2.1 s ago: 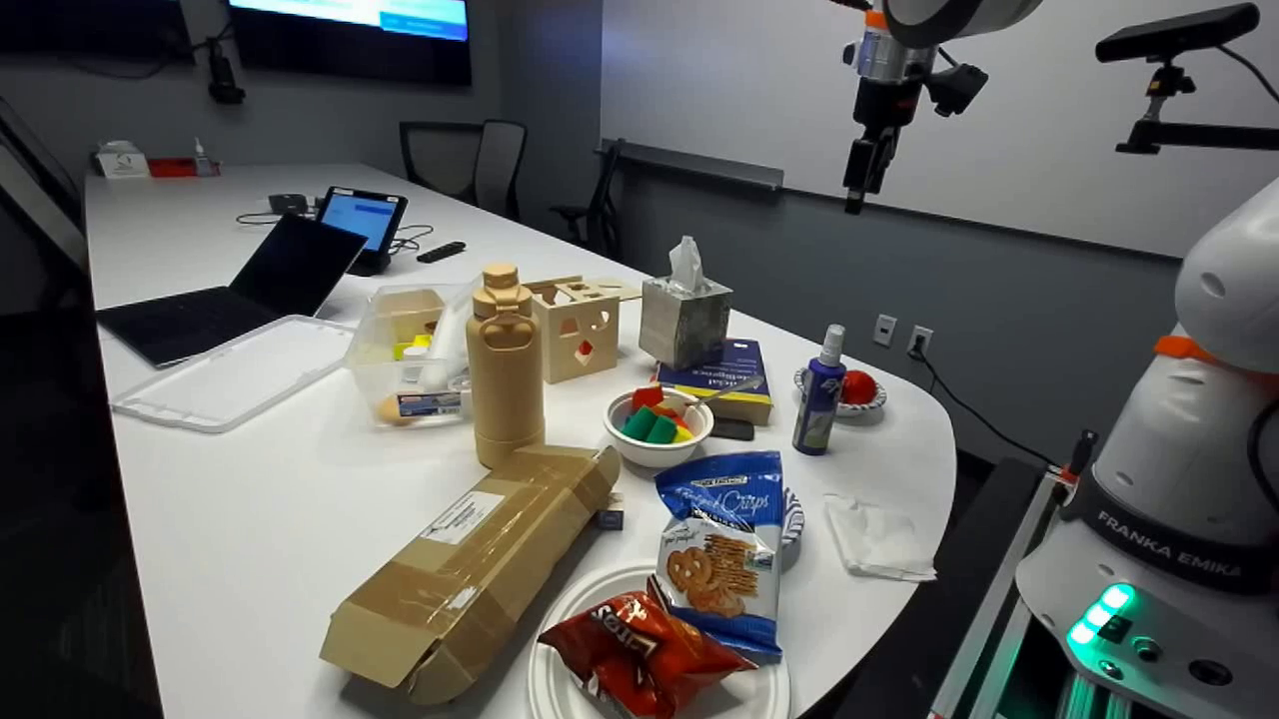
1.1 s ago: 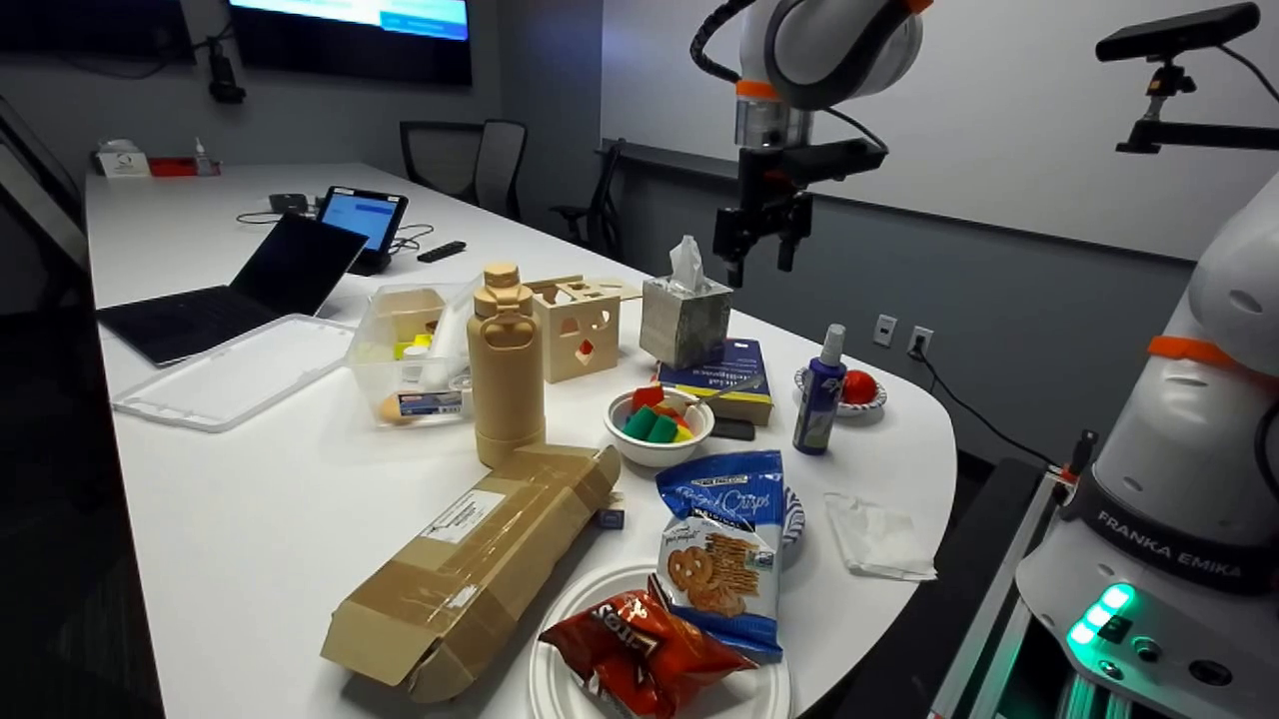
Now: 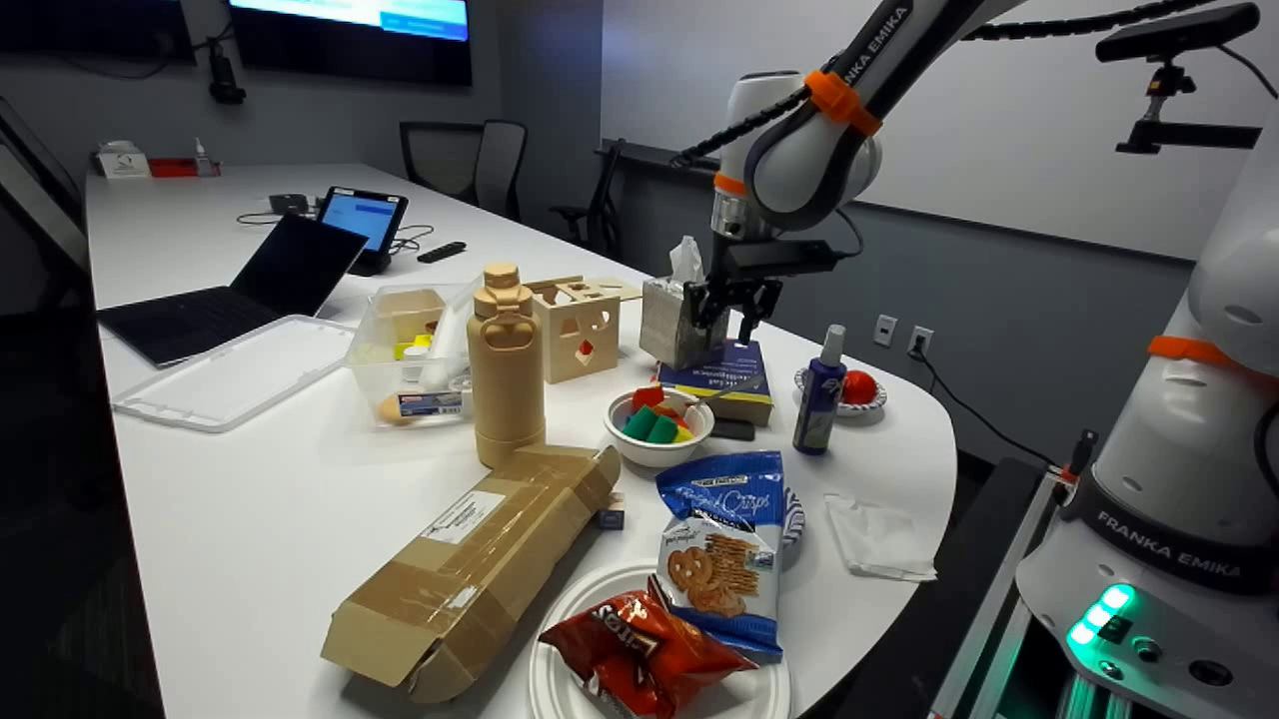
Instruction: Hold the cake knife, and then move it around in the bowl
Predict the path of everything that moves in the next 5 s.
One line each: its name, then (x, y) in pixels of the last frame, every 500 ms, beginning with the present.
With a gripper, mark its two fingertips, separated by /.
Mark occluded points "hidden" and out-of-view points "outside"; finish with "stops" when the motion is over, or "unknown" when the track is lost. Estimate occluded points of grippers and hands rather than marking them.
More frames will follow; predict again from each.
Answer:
gripper: (742, 341)/(705, 347) (732, 379)/(725, 380) (726, 396)/(726, 396) (717, 409)/(717, 409) (713, 410)/(713, 410) (703, 411)/(703, 411) (700, 420)/(700, 419) stops

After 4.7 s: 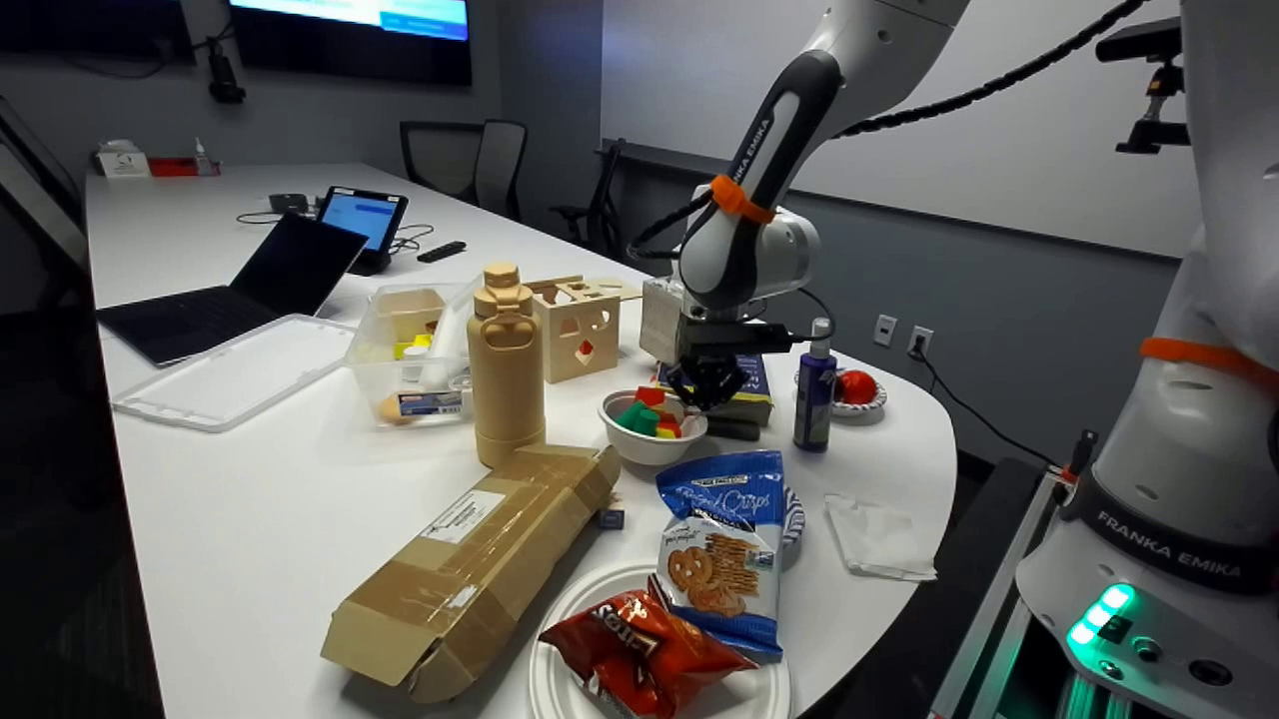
gripper: (702, 425)/(702, 425) (700, 423)/(699, 423) (691, 390)/(690, 390) (722, 354)/(694, 356) (737, 329)/(690, 339) (742, 359)/(712, 368) (760, 380)/(740, 389) (760, 400)/(744, 410) (756, 411)/(745, 418) (749, 413)/(747, 415) (746, 413)/(745, 414)

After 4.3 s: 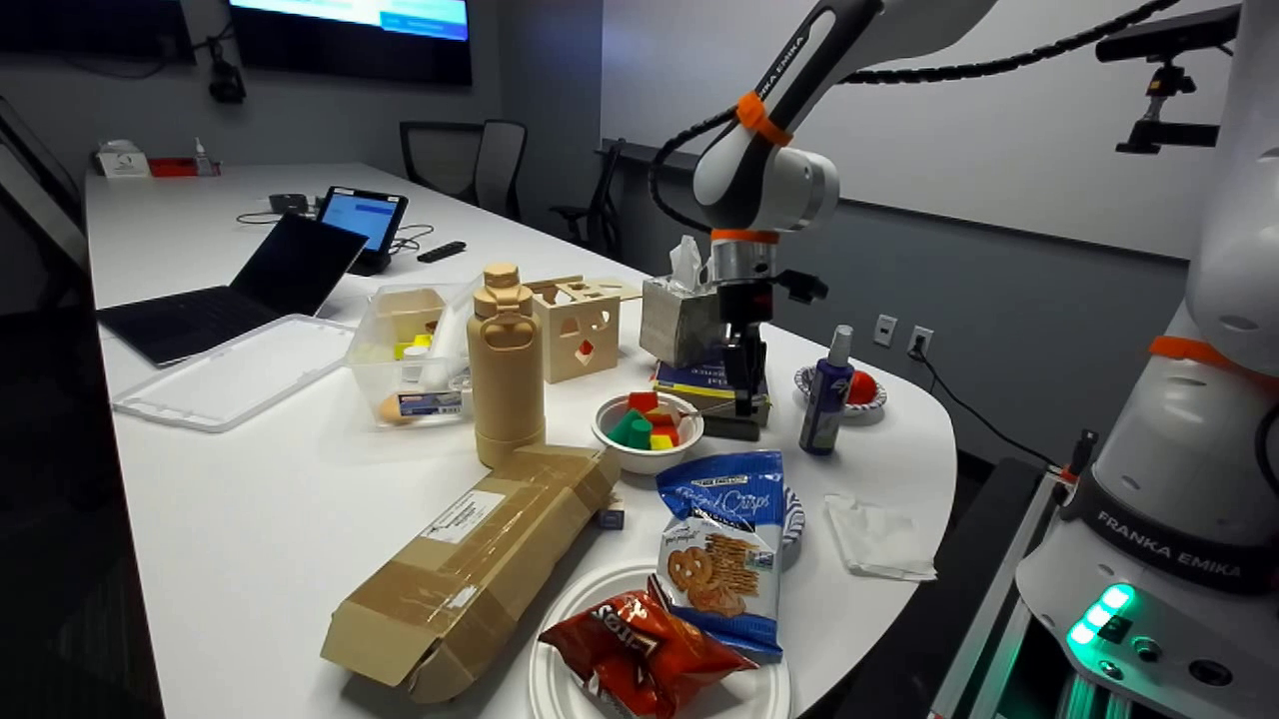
cake knife: (695, 413) (687, 408) (678, 403) (671, 399) (669, 398) (668, 398) (676, 394) (679, 391) stops
gripper: (751, 412)/(746, 416) (747, 414)/(746, 414) (736, 404)/(736, 404) (737, 400)/(737, 400) (739, 390)/(738, 391) (729, 391)/(728, 391) (732, 390)/(732, 391) (739, 379)/(738, 380) stops

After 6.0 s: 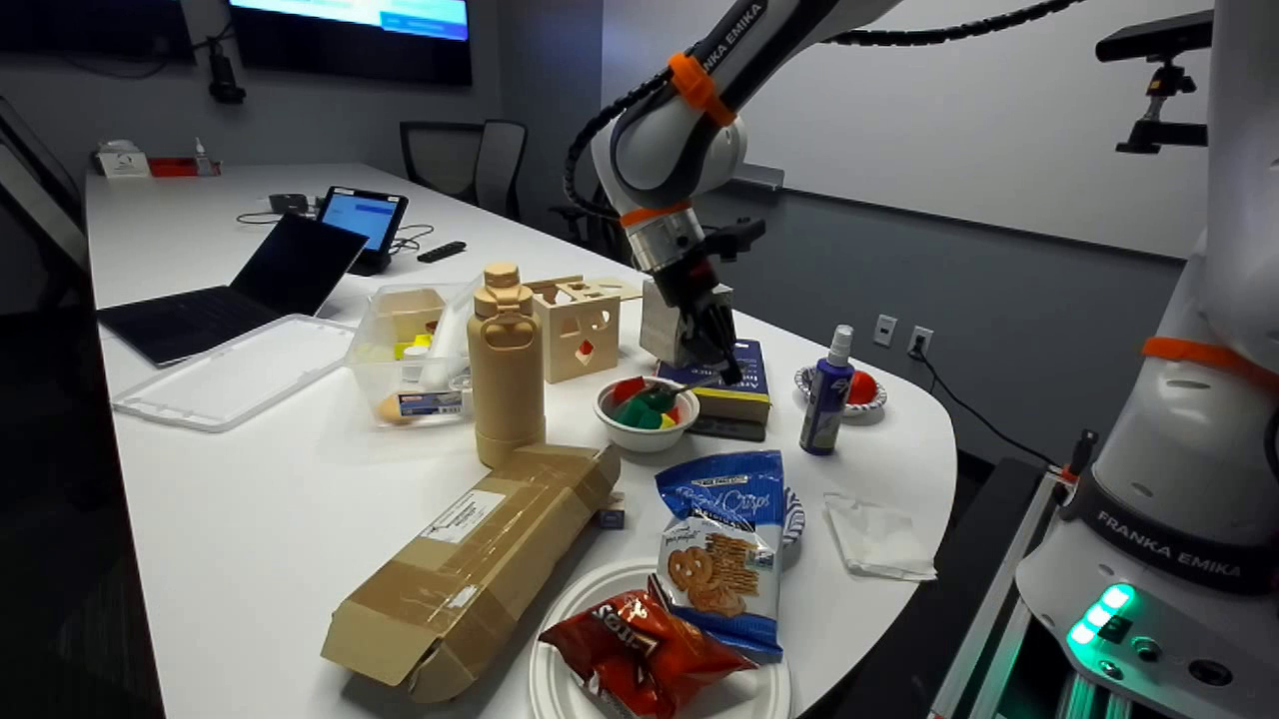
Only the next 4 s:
gripper: (736, 381)/(736, 382) (733, 379)/(732, 380) (729, 381)/(729, 382) (746, 373)/(746, 375) (738, 386)/(737, 387) (724, 399)/(723, 400) (724, 393)/(710, 406) (718, 372)/(694, 392) (691, 310)/(661, 321)

